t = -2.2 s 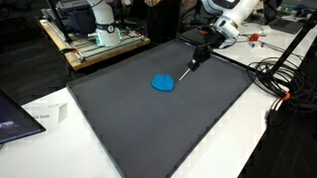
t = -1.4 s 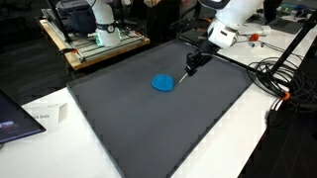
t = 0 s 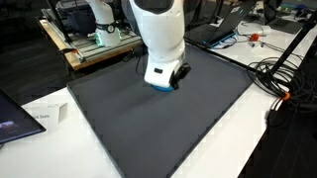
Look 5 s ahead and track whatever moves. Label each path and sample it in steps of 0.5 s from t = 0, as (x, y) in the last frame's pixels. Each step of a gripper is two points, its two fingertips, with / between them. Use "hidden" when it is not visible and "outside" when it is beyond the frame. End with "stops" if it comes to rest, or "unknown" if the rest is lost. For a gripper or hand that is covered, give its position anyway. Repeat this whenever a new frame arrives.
thin wooden stick with black grip: hidden hidden hidden (159, 78) (157, 75) (154, 73) (153, 70) (156, 66) (158, 62) (159, 59) (161, 57)
gripper: (172, 87)/(174, 85) (162, 87)/(164, 86) (158, 82)/(160, 80) (156, 79)/(157, 77) (151, 76)/(153, 74) (150, 74)/(152, 72) (149, 69)/(151, 67) (153, 64)/(155, 63) (156, 61)/(158, 60) (159, 53)/(162, 53) (161, 53)/(163, 52)

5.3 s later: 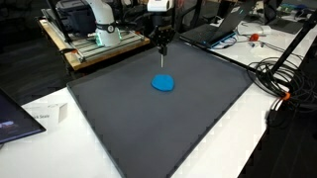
thin wooden stick with black grip: (162, 56) (164, 62) (168, 66) (168, 68) (167, 69) (166, 69) (165, 69) (165, 68) (168, 64) (173, 59) (178, 53)
gripper: (162, 54)/(164, 53) (163, 60)/(165, 59) (168, 64)/(170, 64) (168, 67)/(170, 66) (167, 69)/(168, 68) (165, 69)/(167, 68) (164, 69)/(166, 68) (164, 68)/(166, 68) (167, 62)/(169, 61) (171, 55)/(173, 55) (177, 50)/(179, 50)

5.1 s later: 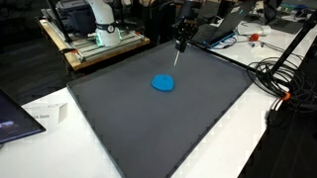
thin wooden stick with black grip: (179, 52) (186, 53) (190, 55) (189, 58) (188, 60) (189, 61) (188, 62) (190, 61) (192, 59) (192, 60) (184, 64)
gripper: (179, 50)/(181, 50) (187, 50)/(189, 51) (191, 52)/(193, 53) (187, 55)/(189, 56) (190, 58)/(191, 58) (191, 60)/(192, 60) (190, 60)/(190, 61) (190, 60)/(191, 61) (193, 58)/(194, 59) (194, 59)/(195, 60) (184, 62)/(186, 63)

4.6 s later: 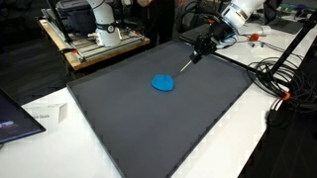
thin wooden stick with black grip: (191, 61) (183, 65) (178, 72) (174, 78) (171, 80) (167, 75) (162, 70) (159, 69) (158, 69) (155, 68) (152, 67)
gripper: (192, 60)/(194, 60) (183, 63)/(185, 64) (177, 71)/(179, 71) (172, 78)/(175, 77) (169, 79)/(172, 78) (166, 73)/(168, 73) (160, 68)/(163, 67) (157, 67)/(160, 66) (156, 68)/(158, 67) (153, 67)/(155, 65) (150, 67)/(152, 65)

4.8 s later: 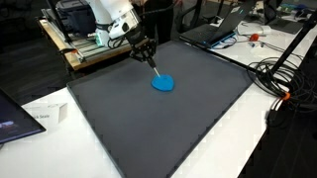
thin wooden stick with black grip: (154, 67) (150, 66) (153, 62) (154, 61) (153, 61) (157, 58) (160, 57) (164, 54) (165, 54) (169, 54) (167, 60)
gripper: (151, 66)/(153, 65) (148, 66)/(150, 65) (151, 60)/(153, 59) (153, 59)/(155, 58) (152, 60)/(154, 60) (156, 56)/(158, 56) (158, 56)/(160, 56) (163, 53)/(165, 53) (164, 52)/(166, 51) (168, 52)/(170, 52) (165, 59)/(167, 58)

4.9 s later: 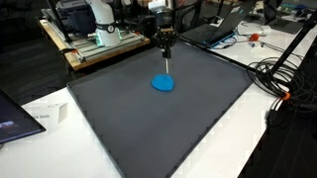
thin wooden stick with black grip: (167, 59) (166, 63) (166, 65) (166, 68) (166, 69) (166, 70) (165, 71) (165, 71) (165, 72) (166, 71) (167, 67)
gripper: (166, 57)/(168, 57) (164, 61)/(167, 60) (165, 63)/(167, 63) (165, 66)/(167, 65) (165, 68)/(167, 67) (164, 69)/(166, 68) (164, 69)/(166, 69) (164, 71)/(166, 70) (165, 71)/(167, 70) (164, 71)/(166, 70) (166, 66)/(168, 65)

